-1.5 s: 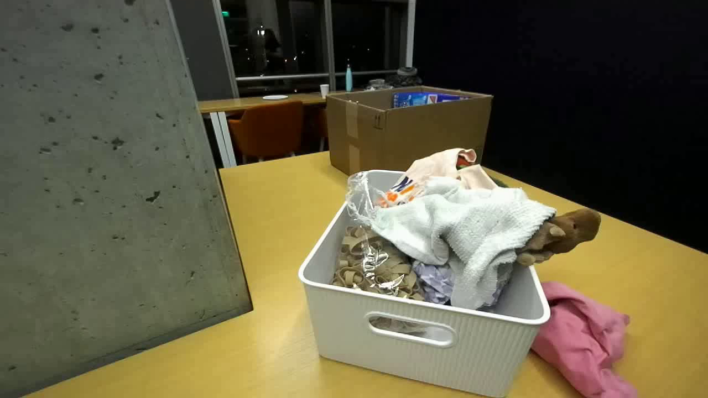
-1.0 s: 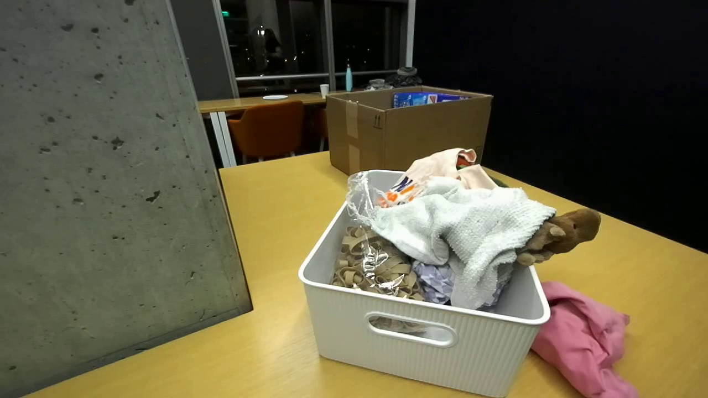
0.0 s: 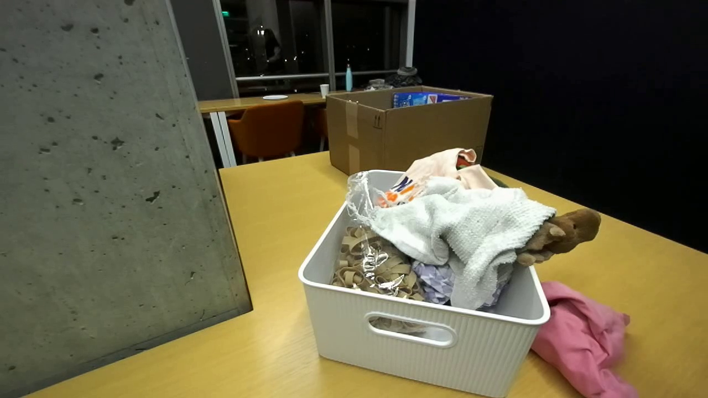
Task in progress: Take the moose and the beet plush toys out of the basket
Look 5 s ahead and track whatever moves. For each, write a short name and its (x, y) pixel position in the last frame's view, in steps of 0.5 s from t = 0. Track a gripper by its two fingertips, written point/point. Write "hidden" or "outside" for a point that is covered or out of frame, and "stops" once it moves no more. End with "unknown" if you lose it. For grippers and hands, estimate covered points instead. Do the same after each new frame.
light gray towel: (460, 232) (460, 232) (460, 232) (460, 232) (460, 232) (461, 228) (493, 197) (598, 168) (677, 184) (698, 200) (670, 179)
brown moose plush: (529, 232) (529, 232) (529, 232) (529, 232) (528, 232) (529, 224) (568, 187) (646, 179) (673, 212) hidden (673, 206)
gripper: outside (627, 155)/(623, 173) (560, 185)/(555, 210) (518, 181)/(512, 207) (494, 195)/(488, 215) (485, 202)/(483, 207) (513, 140)/(511, 143) (666, 75)/(664, 76) outside outside outside

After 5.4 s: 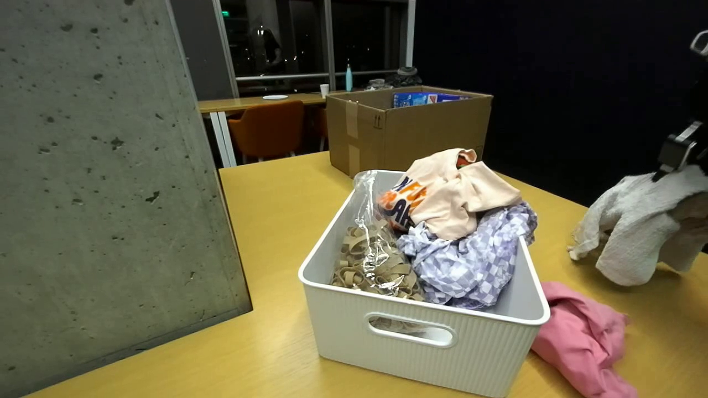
light gray towel: (646, 222) (595, 258) (600, 272) (603, 272) (605, 272) (605, 272) (605, 272) (605, 272) (606, 272) (612, 269) (653, 242)
brown moose plush: (680, 230) (648, 266) (648, 301) (648, 309) (648, 313) (648, 313) (648, 313) (648, 313) (648, 313) (650, 308) (654, 296)
gripper: (667, 178)/(664, 180) (603, 231)/(600, 233) (605, 262)/(603, 265) (642, 240)/(626, 254) (660, 237)/(636, 257) (654, 259)/(630, 279) (656, 268)/(632, 288) (651, 279)/(639, 288) (651, 285)/(650, 286) (673, 251)/(672, 252) outside

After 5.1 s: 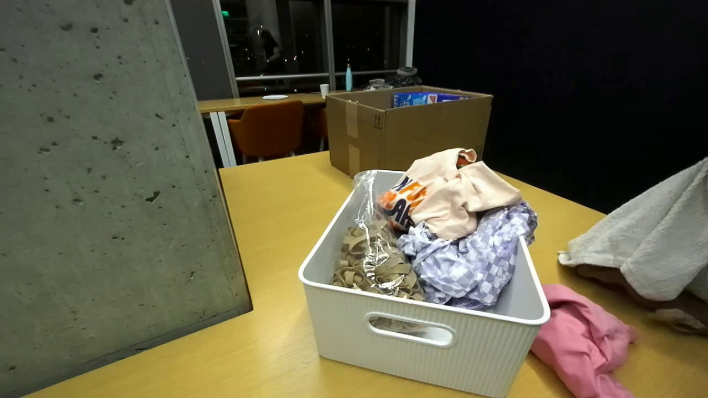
light gray towel: (658, 238) (607, 199) (556, 161) (511, 142) (486, 202) (482, 241) (483, 250) stops
gripper: outside outside (667, 36)/(666, 37) (534, 40)/(533, 40) (497, 125)/(497, 125) (491, 119)/(488, 124) (546, 81)/(535, 84) (525, 112)/(506, 116) (497, 141)/(478, 145) (469, 155)/(453, 161) (460, 157)/(454, 160)

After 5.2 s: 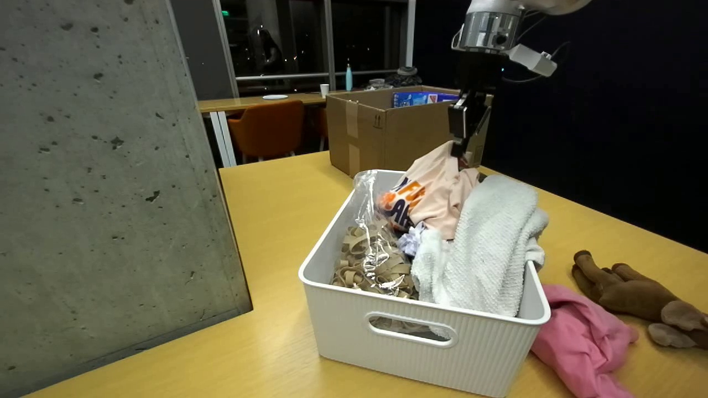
peach printed shirt: (444, 191) (450, 175) (464, 171) (491, 188) (517, 205) (528, 211) (528, 211) (528, 211) (528, 211) (528, 211) (543, 212)
gripper: (459, 156)/(457, 157) (478, 143)/(477, 143) (540, 106)/(538, 106) (620, 94)/(619, 94) (673, 153)/(666, 154) (687, 137)/(667, 141) (636, 109)/(616, 114) (546, 140)/(529, 148) (503, 171)/(490, 180) (494, 181)/(490, 183) (527, 172)/(526, 173)

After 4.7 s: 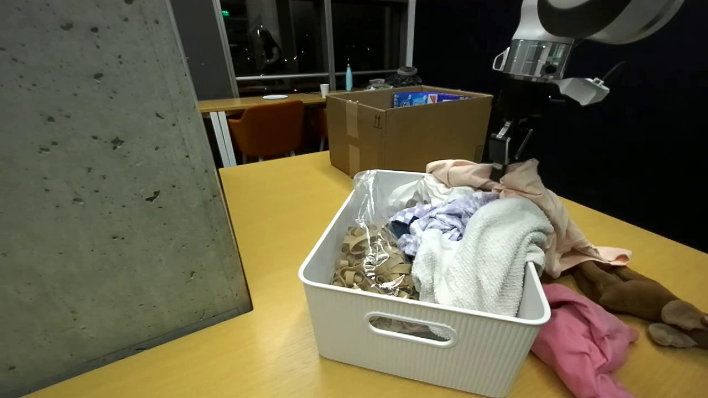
brown moose plush: (645, 301) (645, 301) (645, 301) (660, 307) (675, 307) stops
peach printed shirt: (530, 211) (556, 214) (597, 241) (628, 236) (687, 210) (691, 156) (648, 128) (582, 113) (530, 114) (519, 159) (511, 192)
red beet plush: hidden hidden hidden (552, 250) (613, 250) (605, 242) (601, 239) stops
gripper: (497, 180)/(496, 180) (580, 172)/(580, 173) (653, 216)/(652, 217) (705, 214)/(703, 214) outside outside outside outside (541, 26)/(541, 25) (514, 133)/(515, 133) (503, 155)/(506, 158)

